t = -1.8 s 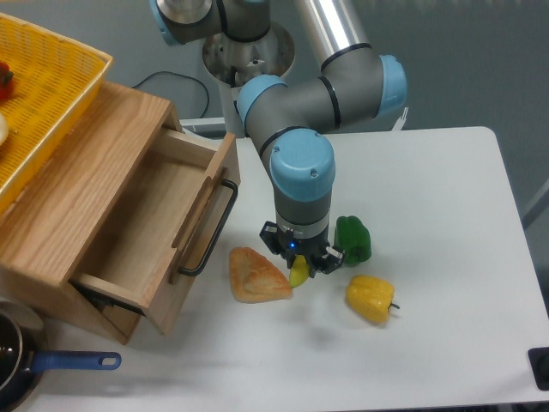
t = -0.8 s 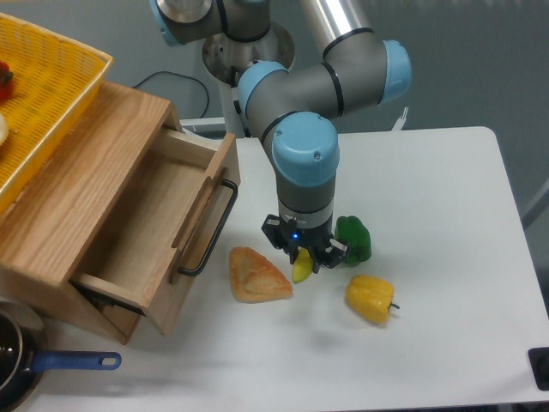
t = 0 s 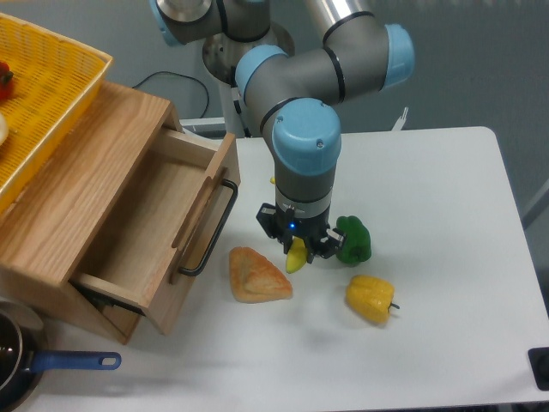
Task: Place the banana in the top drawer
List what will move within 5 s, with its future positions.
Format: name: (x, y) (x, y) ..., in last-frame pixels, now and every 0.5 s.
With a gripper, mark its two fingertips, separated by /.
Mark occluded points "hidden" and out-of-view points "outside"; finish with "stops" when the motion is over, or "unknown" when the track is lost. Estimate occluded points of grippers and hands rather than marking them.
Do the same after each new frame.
yellow banana: (293, 226) (273, 192) (254, 172) (234, 152) (216, 137) (207, 148) (209, 165) (215, 174) (237, 180) (240, 187) (244, 195)
gripper: (308, 257)/(302, 255) (290, 229)/(284, 227) (262, 202)/(256, 200) (244, 187)/(238, 184) (227, 175)/(220, 172) (211, 184)/(204, 181) (215, 206)/(208, 203) (220, 216)/(212, 213) (249, 220)/(241, 217) (264, 224)/(257, 222) (258, 234)/(251, 232)

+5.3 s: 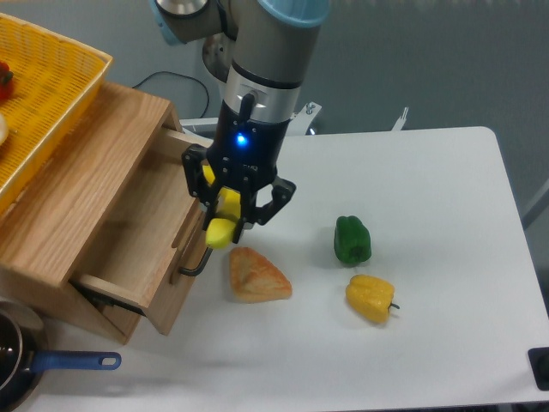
yellow banana: (224, 196) (197, 197) (192, 203) (186, 212) (172, 211) (164, 211) (156, 212) stops
gripper: (230, 238)/(224, 235) (200, 238)/(193, 235) (194, 244)/(188, 241) (182, 246)/(176, 243) (161, 242)/(155, 238) (156, 240)/(150, 236) (148, 241)/(141, 236) stops

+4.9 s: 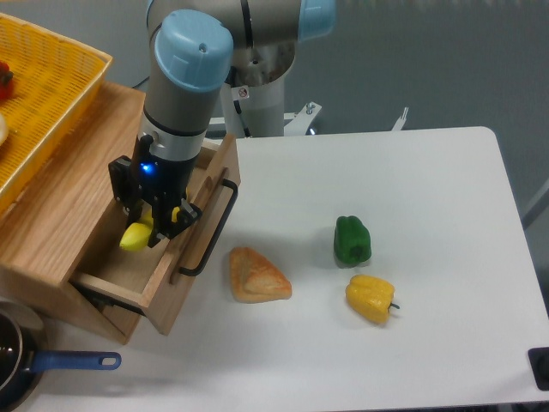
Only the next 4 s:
yellow banana: (159, 215) (160, 215) (160, 215) (160, 215) (161, 216) (158, 232) (164, 247) stops
gripper: (149, 242)/(142, 236) (151, 242)/(141, 235) (153, 242)/(140, 233) (157, 244)/(138, 230) (158, 245)/(138, 230) (160, 247)/(138, 231) (172, 250)/(135, 223) (176, 248)/(130, 215) (170, 239)/(123, 205)

